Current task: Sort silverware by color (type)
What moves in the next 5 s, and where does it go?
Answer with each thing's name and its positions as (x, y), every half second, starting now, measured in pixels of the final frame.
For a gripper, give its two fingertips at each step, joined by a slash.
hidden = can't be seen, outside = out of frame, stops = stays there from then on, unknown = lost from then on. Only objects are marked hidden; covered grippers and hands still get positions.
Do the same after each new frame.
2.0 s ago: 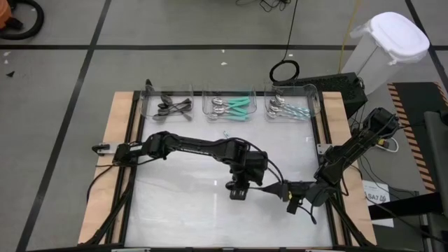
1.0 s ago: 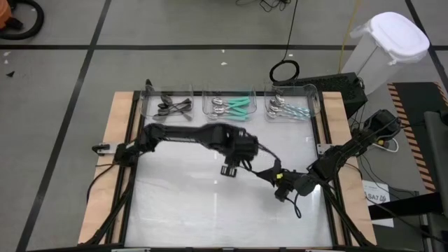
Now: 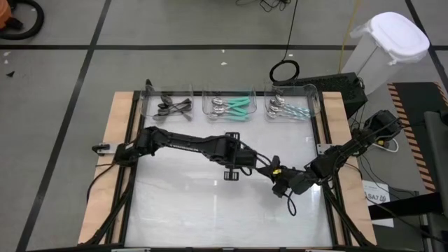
black spoon: (242, 165) (243, 167) (233, 165) (222, 165) (218, 166) (216, 167) (216, 167) (216, 167) (216, 164) (218, 161) (213, 148)
robot's left gripper: (237, 152)/(237, 158) (217, 153)/(218, 160) (222, 158)/(222, 164) (225, 167)/(224, 173) (223, 165)/(222, 172) (223, 164)/(222, 170) (222, 166)/(221, 172) (221, 168)/(221, 170) (220, 166)/(220, 166) (217, 163)/(217, 164) (218, 150)/(218, 150)
robot's right gripper: (257, 170)/(257, 170) (257, 172)/(257, 172) (248, 171)/(248, 171) (233, 171)/(233, 171) (228, 174)/(228, 174) (228, 173)/(228, 173) (228, 174)/(228, 174) (228, 174)/(228, 173) (231, 171)/(230, 167) (241, 171)/(241, 165) (244, 174)/(243, 168)

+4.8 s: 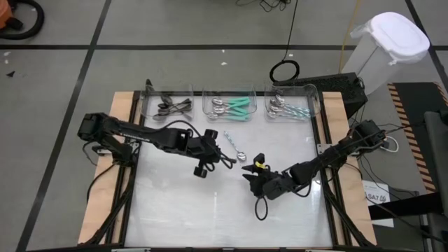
black spoon: (220, 157) (203, 135) (189, 117) (184, 112) (178, 107) (174, 103) (175, 105) stops
robot's left gripper: (220, 157)/(219, 157) (208, 136)/(208, 137) (186, 119)/(186, 119) (177, 106)/(177, 107) (169, 98)/(169, 99) (168, 105)/(168, 106) (167, 105)/(168, 107) (166, 102)/(167, 105) (178, 103)/(180, 106) (194, 134)/(195, 138) (200, 145)/(201, 148)
robot's right gripper: (242, 173)/(242, 167) (245, 174)/(244, 168) (246, 171)/(245, 165) (246, 169)/(245, 162) (247, 168)/(246, 161) (247, 168)/(246, 161) (247, 167)/(246, 161) (247, 167)/(246, 161) (244, 163)/(244, 156) (237, 160)/(237, 153) (238, 149)/(239, 144)

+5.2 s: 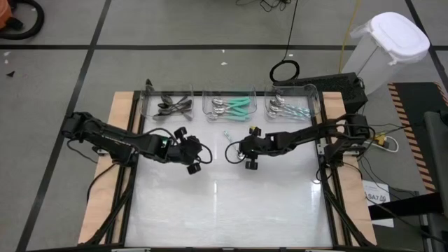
robot's left gripper: (201, 146)/(202, 149) (205, 150)/(206, 153) (205, 156)/(206, 159) (206, 160)/(207, 164) stops
robot's right gripper: (241, 150)/(242, 146) (243, 156)/(244, 153) (243, 158)/(243, 155) (244, 156)/(245, 153) (245, 158)/(246, 156) (241, 167)/(242, 164) (235, 164)/(233, 162) (238, 153)/(236, 151) (240, 150)/(234, 146) (242, 150)/(236, 148) (242, 148)/(238, 146)

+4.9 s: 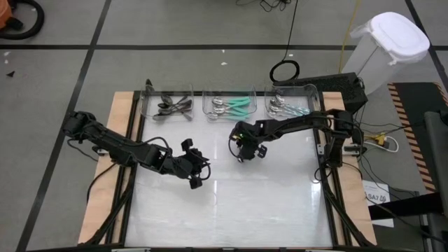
silver spoon with patterned handle: (240, 147) (242, 147) (243, 147) (244, 147) (244, 148) (244, 147) (251, 141) (262, 121) (274, 107) (283, 97) (287, 99)
robot's right gripper: (242, 148)/(238, 146) (242, 148)/(240, 146) (240, 151)/(240, 150) (243, 153)/(242, 151) (247, 154)/(246, 149) (250, 150)/(250, 150) (254, 147)/(254, 146) (264, 125)/(264, 125) (279, 107)/(279, 107) (286, 100)/(286, 99) (291, 97)/(291, 96)

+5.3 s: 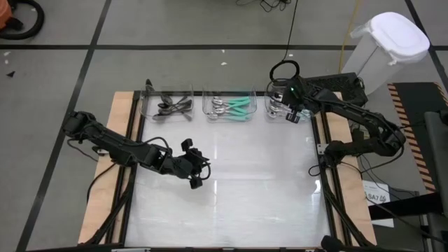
silver spoon with patterned handle: (288, 101) (288, 104) (287, 107) (288, 109) stops
robot's right gripper: (292, 102)/(292, 101) (290, 105)/(290, 104) (289, 110)/(290, 108) (289, 110)/(290, 108) (289, 111)/(290, 107) (289, 104)/(292, 99) (272, 116)/(274, 111) (267, 136)/(268, 130) (266, 147)/(266, 147) (266, 155)/(266, 154) (270, 159)/(270, 159)

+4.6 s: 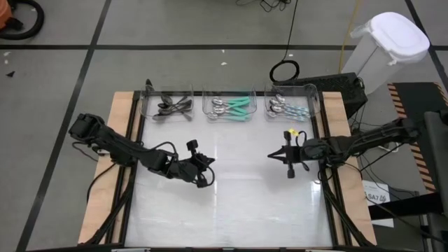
robot's left gripper: (215, 159)/(215, 159) (214, 159)/(214, 159) (213, 160)/(213, 160) (199, 156)/(199, 156) (188, 154)/(188, 154) (185, 152)/(185, 152) (181, 145)/(181, 145) stops
robot's right gripper: (267, 156)/(267, 156) (271, 159)/(271, 159) (272, 160)/(272, 160) (272, 162)/(272, 162) (272, 162)/(272, 162) (276, 158)/(276, 158) (280, 156)/(280, 156) (281, 158)/(281, 158) (281, 158)/(281, 158) (280, 158)/(280, 158) (279, 153)/(279, 153)

